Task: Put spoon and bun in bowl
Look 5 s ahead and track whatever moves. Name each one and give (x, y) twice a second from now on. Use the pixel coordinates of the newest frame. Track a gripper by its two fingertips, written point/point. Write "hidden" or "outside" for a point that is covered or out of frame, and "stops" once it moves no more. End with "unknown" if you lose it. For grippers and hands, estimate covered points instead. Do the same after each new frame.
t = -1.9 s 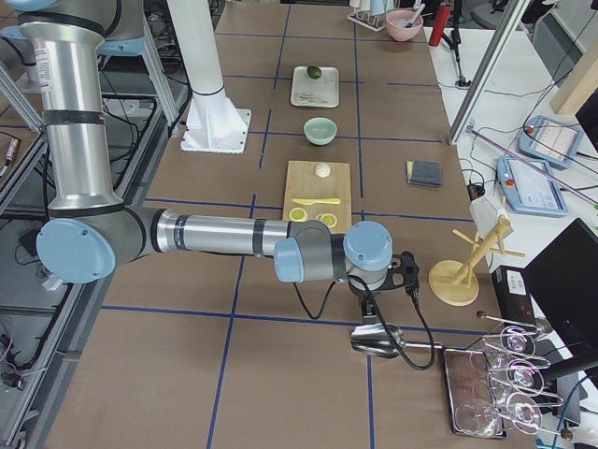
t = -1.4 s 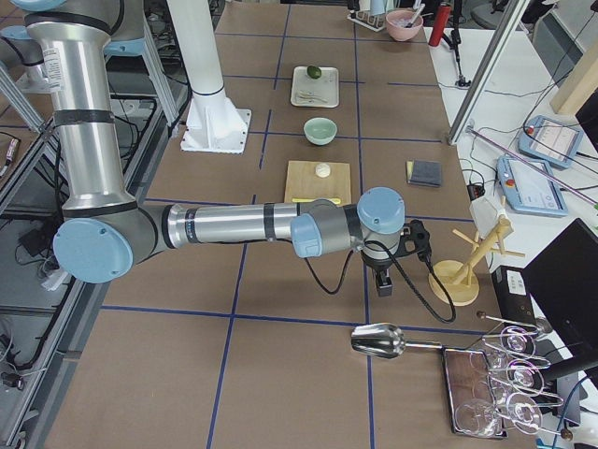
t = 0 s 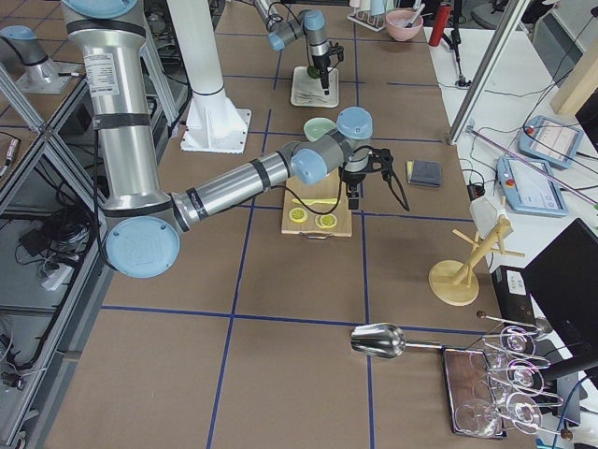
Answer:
white spoon: (310, 97) (310, 97) (310, 97) (310, 97) (310, 94) (312, 91) (321, 86) (329, 82) (328, 84) hidden hidden
robot's left gripper: (326, 88)/(325, 95) (319, 94)/(318, 100) (316, 96)/(316, 102) (316, 97)/(315, 102) (315, 98)/(315, 100) (317, 89)/(317, 91) (328, 80)/(328, 82) (330, 83)/(331, 84) (329, 86)/(331, 87) (330, 88)/(331, 89) (325, 100)/(326, 100)
robot's right gripper: (350, 184)/(352, 208) (340, 173)/(341, 196) (337, 167)/(337, 189) (333, 166)/(334, 188) (329, 168)/(330, 189) (327, 170)/(329, 190) (326, 170)/(328, 189) (321, 158)/(322, 176) (319, 163)/(319, 179) (325, 168)/(325, 173) (328, 163)/(328, 167)

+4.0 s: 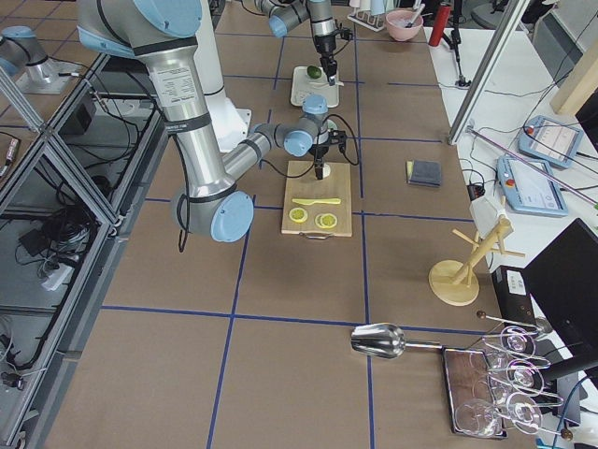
white bun: (322, 170) (325, 166) (329, 162) (332, 158) (333, 151) (334, 143) (333, 133) (332, 123) (330, 117) (325, 123) (321, 129)
white spoon: (328, 84) hidden hidden hidden hidden hidden hidden hidden (330, 126) stops
robot's left gripper: (329, 86)/(331, 87) (330, 88)/(331, 89) (325, 100)/(326, 101) (324, 112)/(326, 113) (327, 117)/(328, 118) (327, 116)/(331, 118) (331, 108)/(338, 113) (342, 85)/(345, 92) (352, 60)/(352, 70) (358, 47)/(356, 58) (361, 40)/(359, 51)
robot's right gripper: (319, 163)/(319, 179) (325, 168)/(325, 172) (328, 163)/(328, 166) (329, 158)/(329, 161) (330, 151)/(330, 154) (332, 144)/(332, 146) (334, 128)/(334, 131) (330, 116)/(330, 119) (327, 115)/(328, 118) (325, 114)/(326, 120) (324, 105)/(325, 123)

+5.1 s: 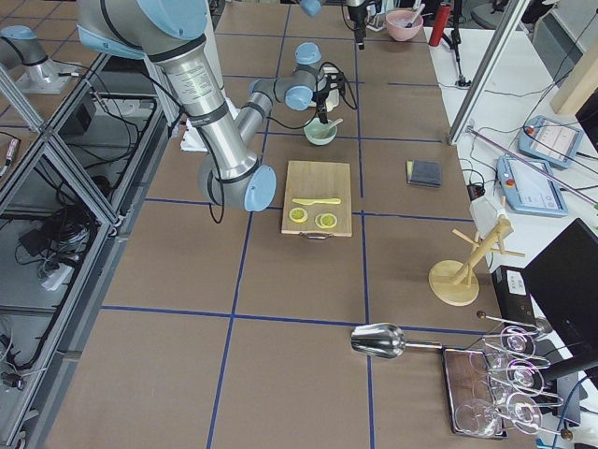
robot's left gripper: (362, 39)/(360, 50) (362, 36)/(360, 48) (364, 28)/(361, 40) (363, 14)/(360, 26) outside/(355, 8) outside outside outside outside outside outside
robot's right gripper: (324, 105)/(325, 123) (324, 105)/(325, 123) (324, 104)/(325, 123) (331, 112)/(332, 130) (341, 131)/(345, 149) (347, 176)/(355, 199) (336, 237)/(348, 265) (322, 282)/(334, 314) (320, 289)/(325, 323) (329, 289)/(331, 323) (330, 288)/(331, 322)

